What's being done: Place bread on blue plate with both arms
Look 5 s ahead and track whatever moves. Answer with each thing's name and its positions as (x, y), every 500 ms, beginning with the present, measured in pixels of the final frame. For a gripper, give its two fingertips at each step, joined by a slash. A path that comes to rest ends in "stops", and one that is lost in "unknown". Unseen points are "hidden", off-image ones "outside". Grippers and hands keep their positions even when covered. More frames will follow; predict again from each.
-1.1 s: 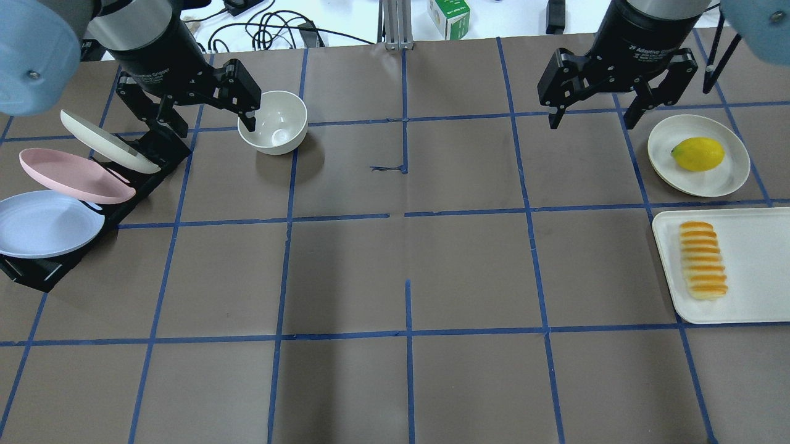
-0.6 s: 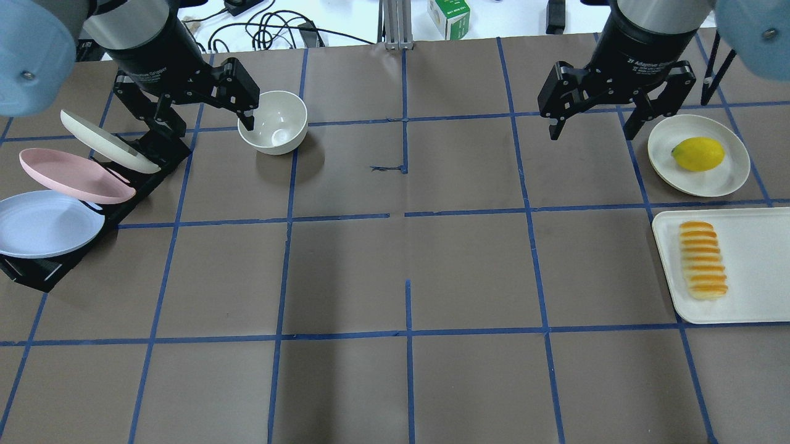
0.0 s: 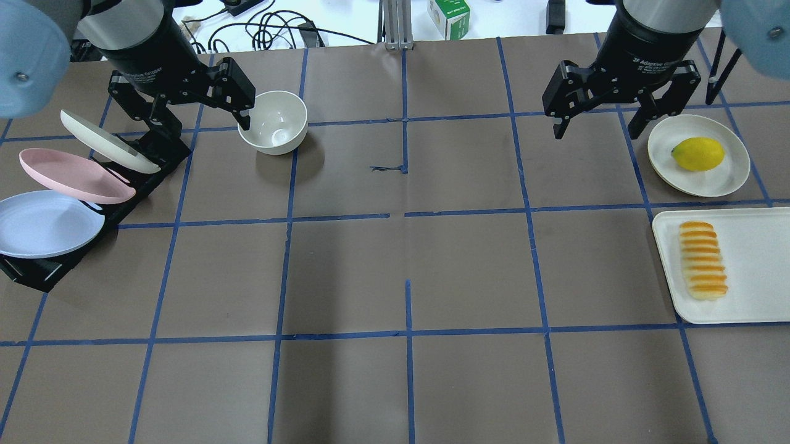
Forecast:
blue plate: (47, 224) (47, 224) (47, 224) (47, 224) (47, 224) (47, 224) (47, 224) (47, 224) (46, 223) (40, 226) (37, 238)
robot's left gripper: (182, 131)/(245, 124) (180, 130)/(243, 123) (148, 123)/(210, 111) (39, 133)/(99, 113) outside outside outside outside outside outside outside
robot's right gripper: (558, 134)/(627, 135) (560, 134)/(628, 135) (595, 134)/(662, 140) (665, 159)/(727, 165) (680, 198)/(736, 202) (685, 228)/(738, 232) (687, 234)/(738, 238) (687, 238)/(737, 242) (679, 249)/(727, 254) (685, 256)/(712, 260) (695, 258)/(708, 260)

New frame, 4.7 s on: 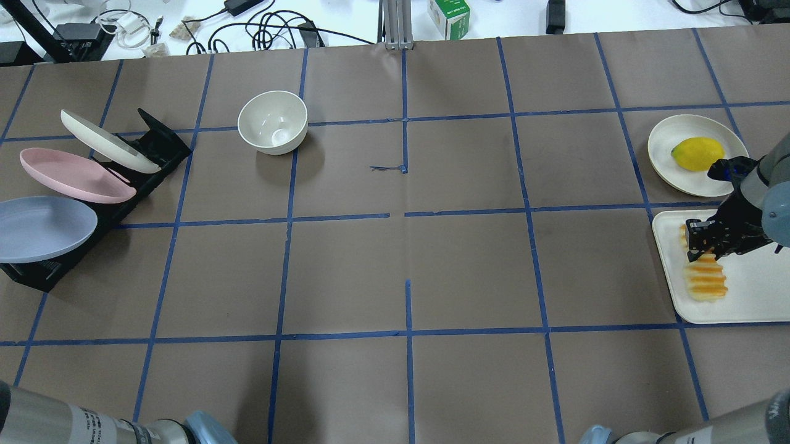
blue plate: (36, 229) (38, 246) (78, 244) (206, 196) (343, 186) (392, 217) stops
ridged bread loaf: (704, 261) (710, 258) (716, 244) (716, 211) (680, 196) (641, 190) (574, 192) (505, 195) (436, 204) (405, 217) (399, 222)
robot's left gripper: outside outside outside (148, 217)/(148, 217) (296, 204)/(296, 204) (348, 230)/(348, 230) (347, 217)/(353, 213) (312, 191)/(344, 172) (237, 148)/(292, 134) (204, 137)/(268, 126) (200, 136)/(264, 130)
robot's right gripper: (690, 258)/(708, 260) (701, 256)/(711, 257) (713, 244)/(720, 245) (708, 206)/(716, 207) (672, 189)/(680, 190) (633, 183)/(640, 185) (580, 180)/(587, 182) (499, 182)/(506, 183) (431, 189)/(437, 190) (398, 201)/(404, 202) (398, 211)/(408, 213)

